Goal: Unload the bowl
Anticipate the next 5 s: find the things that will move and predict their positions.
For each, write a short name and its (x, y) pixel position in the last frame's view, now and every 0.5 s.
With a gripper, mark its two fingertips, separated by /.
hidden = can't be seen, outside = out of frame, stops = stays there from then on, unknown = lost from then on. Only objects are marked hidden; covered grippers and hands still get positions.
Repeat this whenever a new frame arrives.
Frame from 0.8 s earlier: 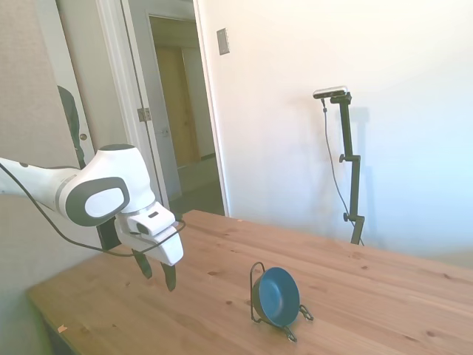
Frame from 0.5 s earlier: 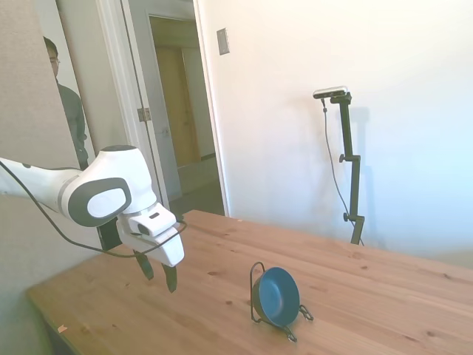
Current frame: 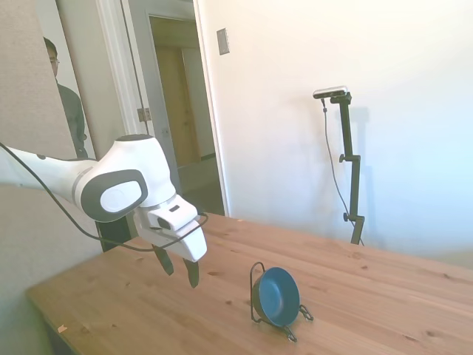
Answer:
blue bowl: (276, 297) (276, 297) (276, 297) (276, 297) (276, 297) (276, 297) (276, 297) (277, 296) (275, 294) (254, 289) (216, 289)
gripper: (195, 284)/(172, 272) (233, 287)/(204, 277) (261, 290)/(227, 284) (264, 290)/(229, 285) (271, 299)/(235, 294) (272, 302)/(235, 297) (271, 302)/(244, 299) (254, 289)/(243, 288) (250, 284)/(250, 284) (233, 273)/(233, 273) (190, 274)/(190, 274)

